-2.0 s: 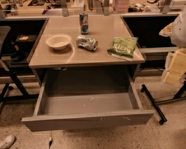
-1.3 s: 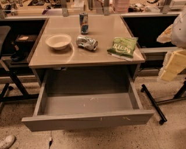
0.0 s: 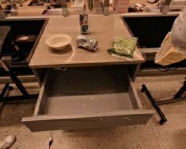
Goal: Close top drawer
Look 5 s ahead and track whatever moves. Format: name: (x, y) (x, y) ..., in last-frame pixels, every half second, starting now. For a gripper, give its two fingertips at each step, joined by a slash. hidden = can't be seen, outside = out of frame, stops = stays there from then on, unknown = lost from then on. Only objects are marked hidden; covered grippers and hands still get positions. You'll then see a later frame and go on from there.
gray top drawer: (88, 98) (88, 98) (88, 98) (88, 98) (88, 98) (88, 98) (88, 98) (88, 98) (88, 98) (88, 94) (87, 89)
robot gripper with yellow fingers: (155, 62)/(155, 60) (152, 81)/(151, 79) (148, 100)/(148, 97) (143, 115)/(143, 112) (134, 120)/(133, 118) (125, 123)/(125, 121) (123, 125)/(123, 123) (123, 126)/(123, 123) (123, 125)/(123, 123) (122, 138)/(125, 112) (122, 140)/(125, 108)

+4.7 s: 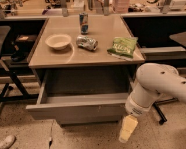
gray top drawer: (87, 90) (87, 89) (87, 88) (87, 88) (87, 88) (87, 88) (87, 88) (87, 88) (87, 88) (87, 86) (87, 80)
robot gripper with yellow fingers: (123, 141)/(125, 107) (122, 139)/(125, 109) (122, 133)/(124, 113) (122, 125)/(123, 118) (123, 120)/(123, 117) (123, 113)/(124, 111) (123, 110)/(124, 108) (123, 108)/(124, 106) (123, 110)/(124, 104) (122, 115)/(124, 100) (121, 121)/(124, 93)

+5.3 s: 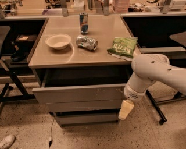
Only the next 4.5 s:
gray top drawer: (87, 80) (87, 80) (87, 80) (87, 80) (87, 79) (87, 79) (87, 78) (87, 77) (86, 73) (86, 73)
robot gripper with yellow fingers: (121, 119)/(124, 96) (122, 112)/(123, 101) (122, 106)/(123, 104) (122, 100)/(122, 98) (121, 95)/(122, 93) (121, 92)/(121, 90) (121, 92)/(121, 90) (121, 95)/(122, 88) (119, 103)/(122, 81) (122, 103)/(126, 79)

